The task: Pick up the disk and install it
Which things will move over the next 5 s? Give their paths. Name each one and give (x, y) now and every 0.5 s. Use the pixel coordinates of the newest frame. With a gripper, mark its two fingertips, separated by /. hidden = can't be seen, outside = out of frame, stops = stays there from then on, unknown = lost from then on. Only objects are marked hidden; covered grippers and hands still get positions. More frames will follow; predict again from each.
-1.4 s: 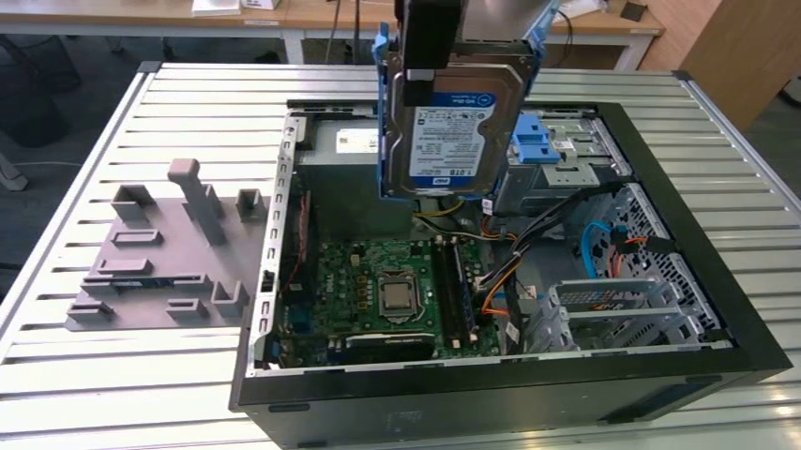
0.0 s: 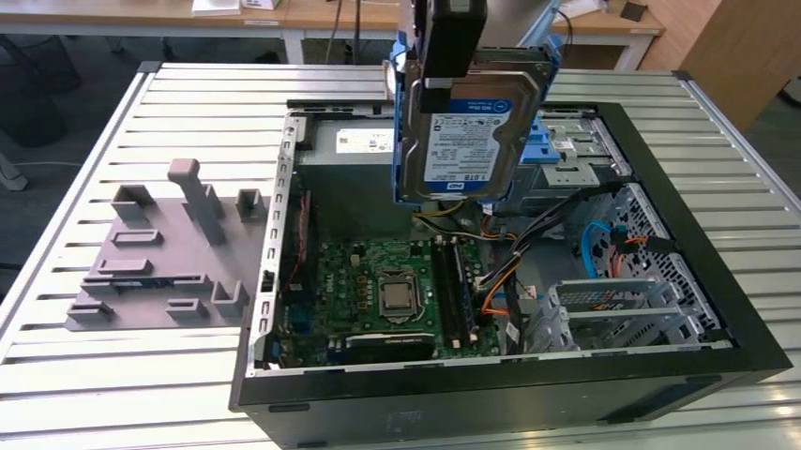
hard disk in blue caddy: (468, 127) (475, 131) (483, 135) (490, 139) (497, 144) (504, 154) (511, 165) (518, 175) (525, 184) (535, 190) (545, 194)
gripper: (429, 90)/(432, 111) (435, 92)/(438, 113) (444, 95)/(448, 116) (452, 99)/(457, 120) (458, 107)/(463, 130) (462, 118)/(468, 141) (468, 128)/(473, 153) (475, 137)/(481, 163) (482, 147)/(488, 173) (491, 154)/(499, 182) (505, 158)/(513, 186)

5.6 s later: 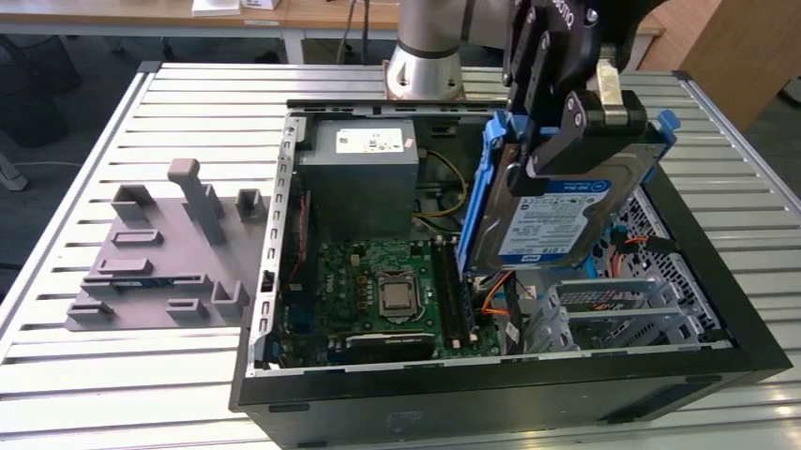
hard disk in blue caddy: (557, 200) (563, 210) (573, 217) (585, 222) (598, 224) (610, 226) (621, 228) (630, 229) (639, 231) (648, 232) (655, 234)
gripper: (515, 162)/(524, 190) (521, 173)/(530, 202) (528, 183)/(538, 213) (543, 186)/(554, 216) (557, 188)/(569, 219) (570, 190)/(582, 220) (579, 191)/(592, 222) (589, 193)/(602, 223) (597, 194)/(612, 225) (606, 196)/(621, 226) (615, 197)/(630, 227)

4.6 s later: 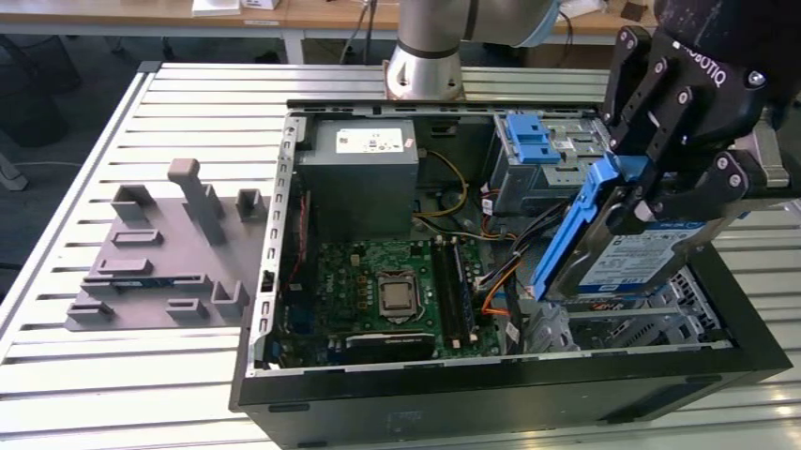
hard disk in blue caddy: (650, 233) (657, 234) (664, 235) (671, 236) (674, 238) (673, 241) (671, 244) (669, 247) (666, 250) (664, 252) (662, 255)
gripper: (608, 196)/(623, 226) (617, 197)/(633, 227) (627, 198)/(643, 228) (634, 199)/(650, 229) (640, 201)/(656, 231) (639, 204)/(655, 234) (639, 206)/(654, 236) (637, 208)/(652, 238) (635, 211)/(650, 240) stops

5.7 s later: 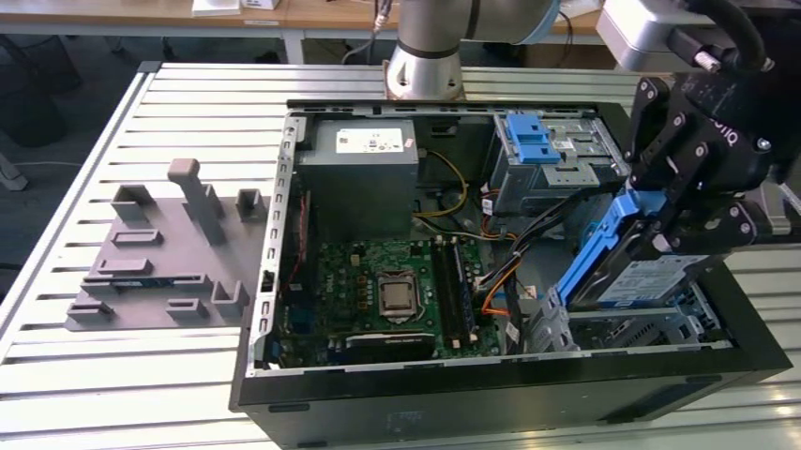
hard disk in blue caddy: (658, 259) (653, 264) (650, 267) (646, 271) (643, 274) (640, 277) (637, 280) (633, 284) (604, 313) (598, 319) (598, 319)
gripper: (625, 222)/(639, 251) (621, 229)/(634, 257) (617, 234)/(630, 263) (614, 239)/(626, 267) (611, 243)/(623, 272) (607, 248)/(619, 276) (604, 252)/(616, 280) (601, 256)/(612, 284) (598, 256)/(612, 291) stops

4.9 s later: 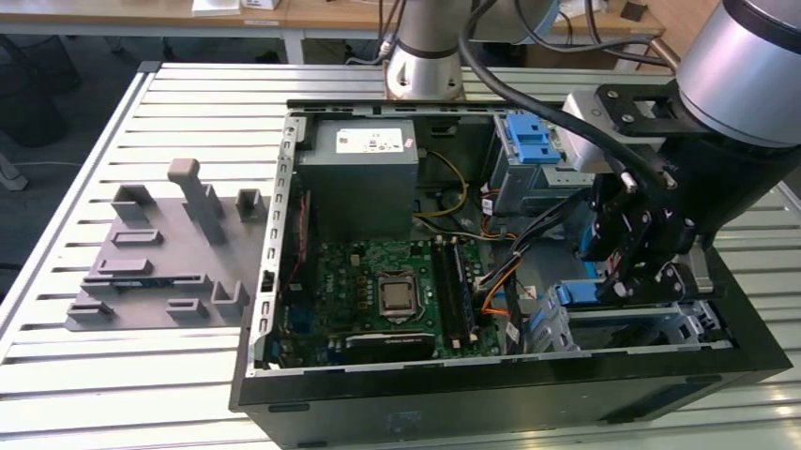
gripper: (595, 260)/(608, 295) (594, 260)/(608, 295) (594, 260)/(608, 295) (596, 258)/(610, 293) (599, 254)/(613, 290) (601, 253)/(616, 288) (609, 253)/(624, 288) (619, 252)/(634, 287) (627, 252)/(643, 287) (636, 250)/(653, 284) (644, 245)/(660, 279)

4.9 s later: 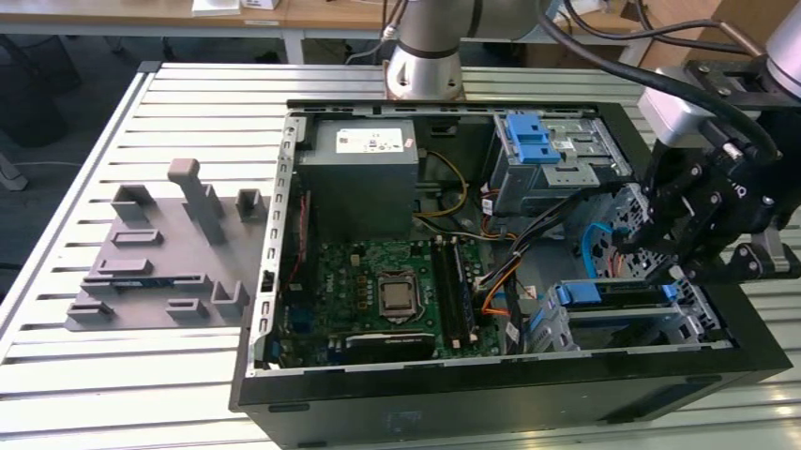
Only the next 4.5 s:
gripper: (642, 246)/(659, 280) (647, 240)/(664, 274) (648, 237)/(663, 270) (649, 233)/(664, 266) (651, 231)/(666, 263) (651, 226)/(665, 257) (652, 224)/(666, 255) (654, 230)/(663, 251) (656, 237)/(659, 245) (658, 239)/(661, 246)

